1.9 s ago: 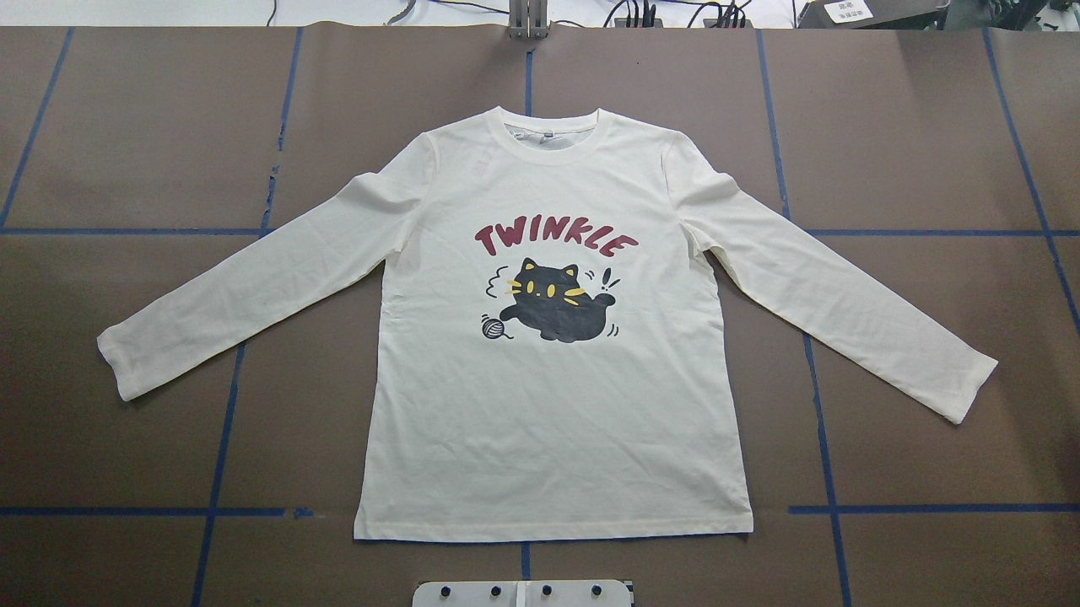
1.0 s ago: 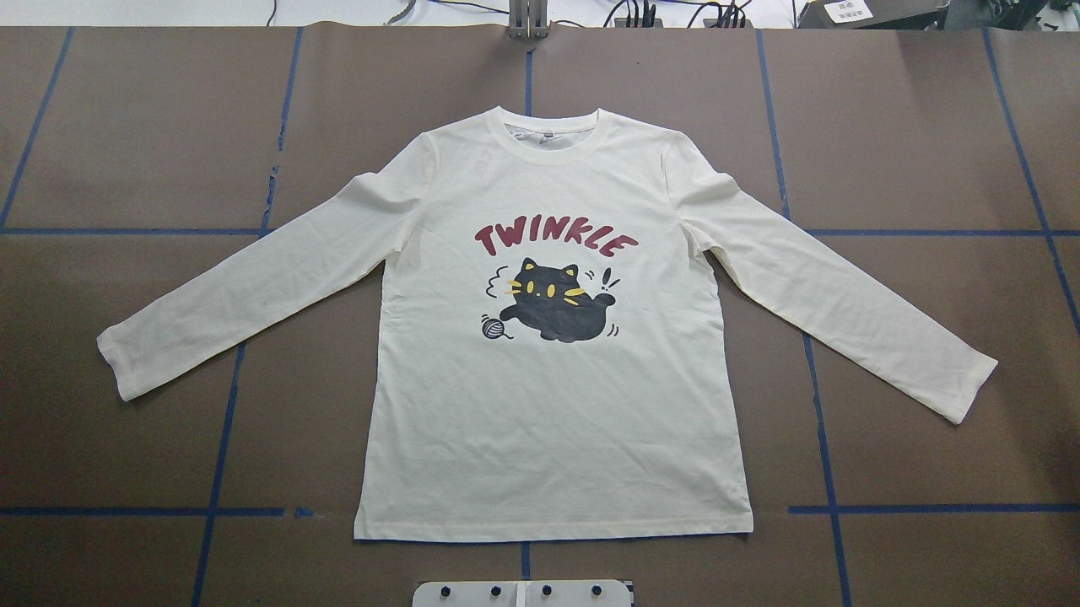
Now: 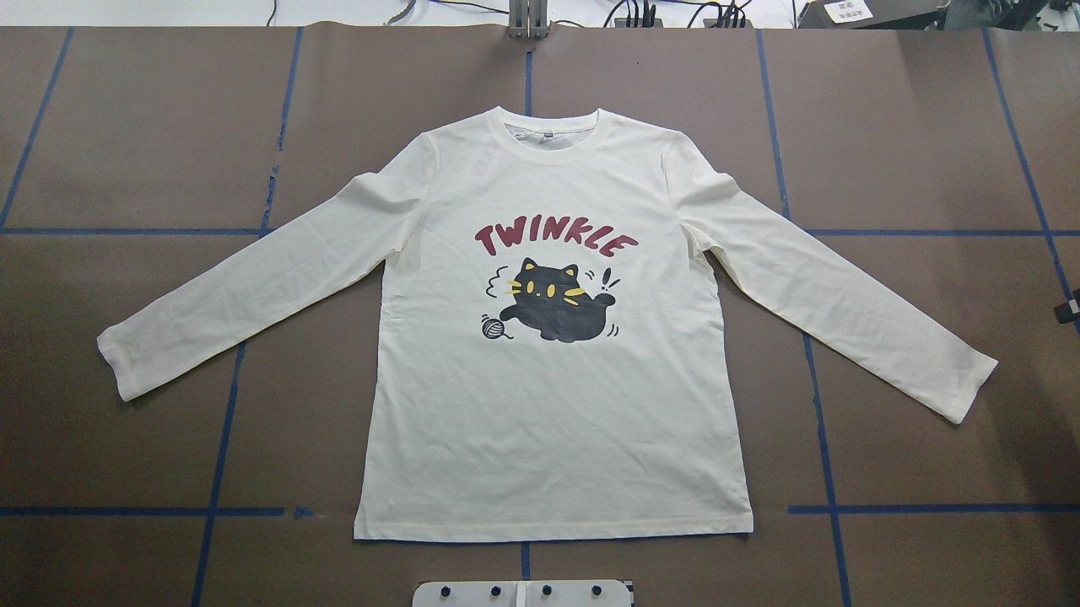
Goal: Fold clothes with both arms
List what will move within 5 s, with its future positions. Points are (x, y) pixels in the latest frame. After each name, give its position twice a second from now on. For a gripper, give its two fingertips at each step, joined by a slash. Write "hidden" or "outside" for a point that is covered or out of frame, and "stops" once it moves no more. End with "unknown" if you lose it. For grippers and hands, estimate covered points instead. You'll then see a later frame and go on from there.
white long-sleeve shirt: (550, 329) (550, 329) (550, 329) (550, 329) (550, 329) (550, 329) (545, 329) (527, 331) (514, 332) stops
robot's right gripper: (1062, 317)/outside (986, 337)/(1037, 340) (975, 347)/(1016, 351) (974, 357)/(1014, 361) (980, 363)/(1003, 365) (982, 360)/(982, 360) (910, 329)/(910, 329) (681, 263)/(681, 264) (461, 249)/(462, 250) (374, 269)/(375, 270) (332, 254)/(380, 274)

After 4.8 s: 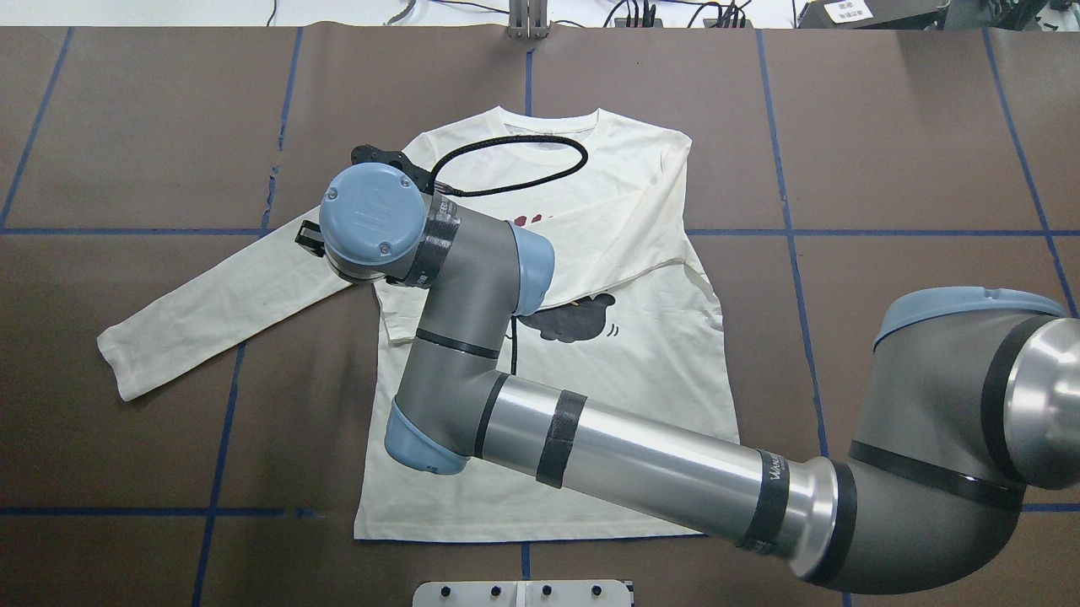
white long-sleeve shirt: (513, 332) (513, 332) (513, 332) (513, 332) (513, 332) (513, 332) (515, 332) (522, 332) (530, 332) (537, 333) (543, 333)
robot's left gripper: outside outside (6, 288)/(62, 285) (65, 318)/(117, 317) (80, 329)/(125, 330) (90, 339)/(131, 341) (102, 340)/(128, 341) (126, 333)/(127, 334) (261, 276)/(262, 275) (526, 230)/(527, 230) (681, 256)/(682, 256)
robot's right gripper: (346, 262)/(369, 270) (397, 239)/(459, 268) (566, 198)/(623, 225) (710, 214)/(768, 230) (783, 229)/(842, 240) (788, 232)/(847, 242) (790, 233)/(849, 243) (792, 231)/(852, 241) (857, 219)/(915, 230) (925, 222)/(982, 232) (960, 244)/(1014, 251)

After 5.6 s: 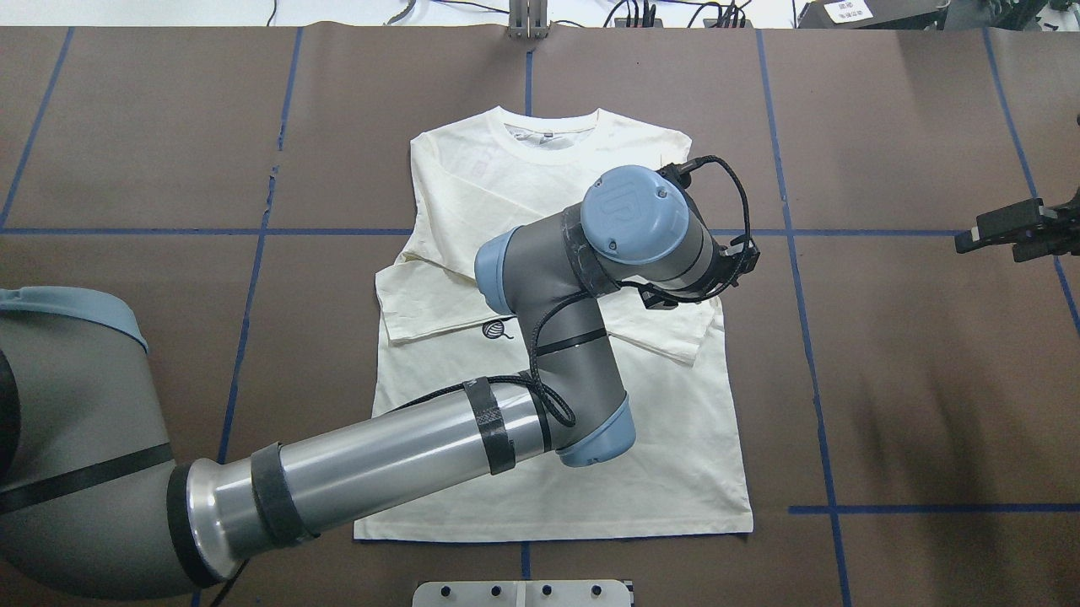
robot's left gripper: (704, 293)/(728, 282) (609, 264)/(663, 235) (477, 288)/(520, 270) (439, 297)/(480, 280) (428, 300)/(476, 280) (427, 303)/(476, 282) (427, 303)/(476, 282) (427, 303)/(476, 282) (427, 302)/(477, 281) (426, 294)/(475, 272) (388, 302)/(437, 279)
robot's right gripper: (958, 245)/(1012, 254) (871, 263)/(927, 274) (689, 371)/(748, 392) (659, 444)/(713, 470) (685, 480)/(741, 509) (707, 507)/(762, 535) (715, 513)/(763, 537) (730, 519)/(757, 532) (743, 524)/(744, 525) (731, 522)/(732, 523) (727, 499)/(729, 500)

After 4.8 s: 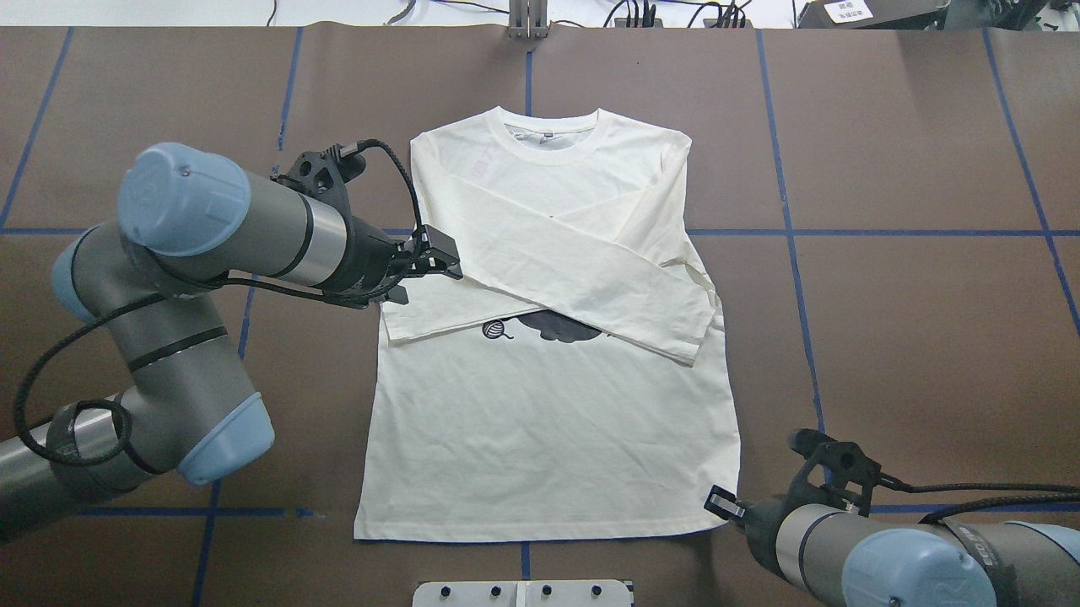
white long-sleeve shirt: (552, 334) (552, 334) (552, 334) (552, 334) (552, 334) (552, 334) (551, 335) (546, 343) (545, 350) (543, 323) (543, 286)
robot's left gripper: (409, 296)/(458, 273) (363, 322)/(411, 297) (358, 441)/(405, 412) (346, 519)/(389, 490) (346, 541)/(386, 515) (344, 542)/(379, 520) (354, 543)/(369, 534) (362, 542)/(364, 541) (351, 549)/(353, 548) (376, 409)/(377, 408) (394, 277)/(395, 276)
robot's right gripper: (727, 509)/(728, 510) (730, 493)/(731, 494) (726, 494)/(727, 495) (727, 494)/(728, 495) (727, 495)/(728, 496) (728, 496)/(729, 496) (727, 498)/(728, 499) (728, 505)/(729, 506) (740, 533)/(742, 534) (702, 425)/(704, 425) (680, 297)/(681, 297)

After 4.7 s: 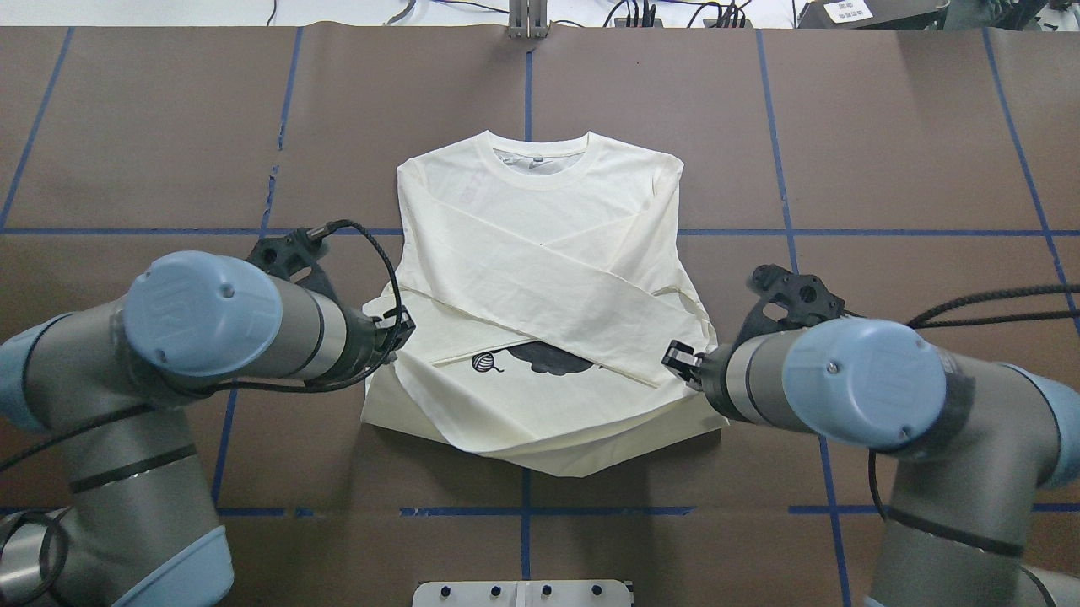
white long-sleeve shirt: (543, 305) (543, 277) (541, 257) (540, 250) stops
robot's left gripper: (388, 358)/(389, 357) (394, 252)/(395, 252) (390, 213)/(391, 212) (378, 185)/(379, 185) (381, 184)/(382, 183) (380, 180)/(391, 176) (366, 167)/(392, 155) (360, 175)/(386, 163) stops
robot's right gripper: (693, 381)/(695, 381) (688, 266)/(689, 266) (695, 208)/(696, 208) (694, 187)/(695, 187) (693, 185)/(694, 186) (690, 184)/(693, 185) (677, 162)/(698, 172) (693, 221)/(728, 238) (694, 273)/(735, 302) (697, 309)/(737, 336) (701, 324)/(725, 340)

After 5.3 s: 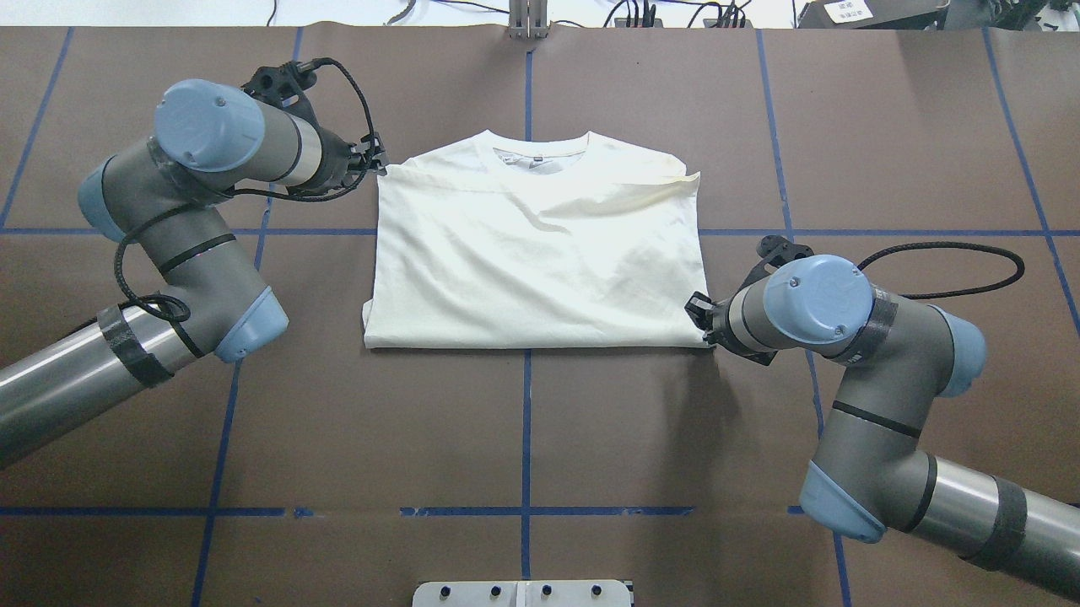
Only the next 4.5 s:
white long-sleeve shirt: (540, 248) (569, 282) (674, 428) (682, 466) (682, 467) (682, 467) (682, 467) (682, 467) (639, 423) (589, 373)
robot's left gripper: (356, 184)/(384, 171) (371, 187)/(400, 174) (411, 205)/(439, 194) (424, 270)/(468, 246) (452, 382)/(500, 349) (466, 425)/(510, 397) (467, 426)/(504, 403) (475, 425)/(494, 414) (471, 391)/(473, 390) (453, 232)/(455, 231)
robot's right gripper: (709, 335)/(710, 336) (732, 380)/(733, 380) outside outside (736, 408)/(800, 458) (750, 304)/(807, 351) (749, 295)/(806, 341) (743, 279)/(799, 327) (744, 267)/(799, 315) (732, 248)/(786, 297)

